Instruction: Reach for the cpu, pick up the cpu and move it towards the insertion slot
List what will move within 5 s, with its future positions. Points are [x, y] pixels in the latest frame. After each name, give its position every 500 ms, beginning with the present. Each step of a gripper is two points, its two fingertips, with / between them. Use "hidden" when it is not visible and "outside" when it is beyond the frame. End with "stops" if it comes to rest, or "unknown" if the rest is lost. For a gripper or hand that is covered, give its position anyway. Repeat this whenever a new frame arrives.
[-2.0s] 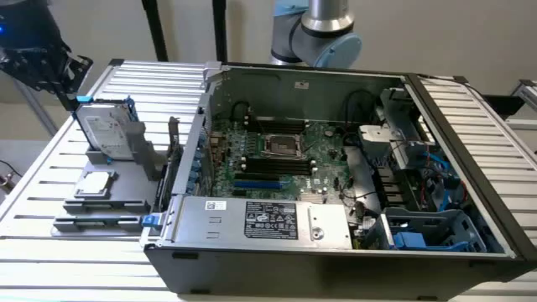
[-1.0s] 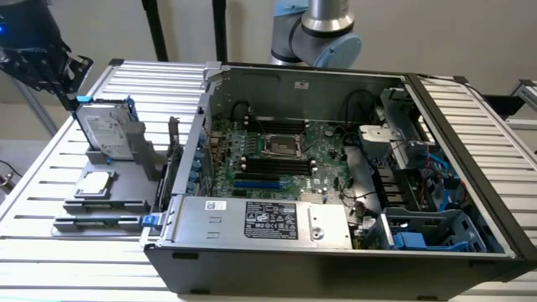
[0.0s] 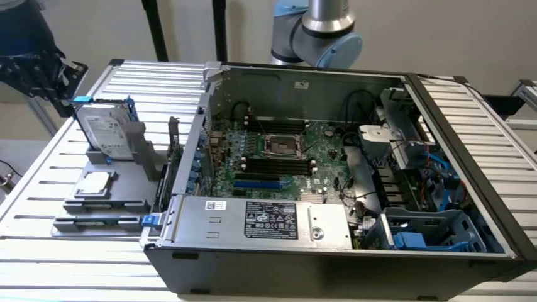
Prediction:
gripper: [70, 115]/[70, 115] [66, 122]/[65, 122] [66, 123]/[65, 123] [66, 123]/[66, 123] [69, 123]/[63, 123] [75, 124]/[58, 124] [83, 126]/[52, 126] [86, 130]/[52, 129] [88, 134]/[55, 133] [90, 139]/[57, 138] [91, 145]/[58, 144]

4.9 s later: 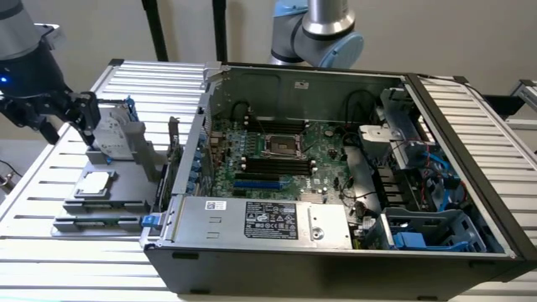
gripper: [91, 143]/[58, 143] [91, 150]/[58, 149] [91, 157]/[59, 156] [94, 161]/[62, 160] [97, 164]/[66, 164] [99, 167]/[68, 167] [101, 170]/[70, 171] [103, 173]/[72, 174] [105, 176]/[75, 177] [106, 179]/[77, 180] [108, 182]/[79, 182]

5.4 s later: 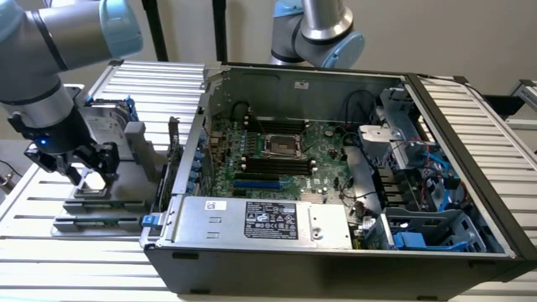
square silver CPU: [95, 183] [95, 183] [95, 183] [95, 183] [95, 183] [94, 182] [93, 181] [92, 179] [89, 174] [84, 167] [80, 159]
gripper: [109, 183]/[80, 184] [110, 183]/[81, 183] [110, 183]/[81, 183] [111, 183]/[82, 184] [111, 183]/[82, 184] [109, 184]/[84, 184] [108, 184]/[85, 184] [107, 182]/[83, 182] [103, 177]/[79, 176] [99, 169]/[74, 169] [95, 162]/[70, 161]

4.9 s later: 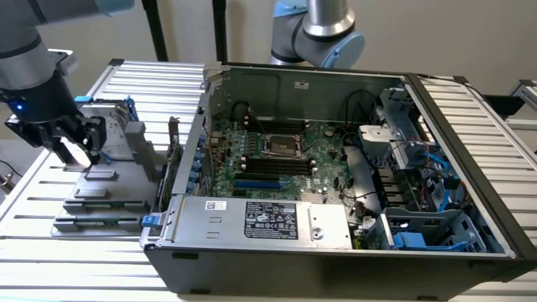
square silver CPU: [81, 161] [76, 153] [73, 143] [76, 134] [81, 123] [93, 117] [104, 110] [117, 106] [133, 107] [149, 106] [165, 105]
gripper: [96, 163]/[71, 162] [92, 155]/[66, 154] [91, 147]/[64, 145] [93, 137]/[65, 135] [101, 127]/[72, 125] [111, 117]/[81, 115] [123, 110]/[92, 108] [138, 108]/[107, 106] [153, 108]/[123, 106] [169, 108]/[139, 106] [185, 108]/[155, 106]

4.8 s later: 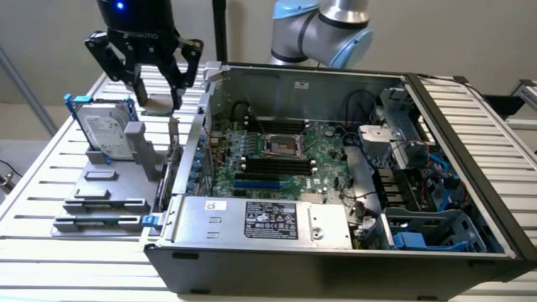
square silver CPU: [159, 106] [174, 105] [190, 104] [206, 103] [219, 101] [233, 99] [246, 96] [259, 95] [272, 94] [282, 93] [287, 91]
gripper: [179, 108]/[148, 106] [194, 108]/[164, 105] [210, 107]/[180, 105] [225, 107]/[195, 104] [240, 105]/[211, 103] [252, 102]/[224, 100] [264, 100]/[236, 97] [276, 98]/[249, 96] [287, 97]/[261, 95] [297, 96]/[271, 94] [301, 94]/[276, 92]

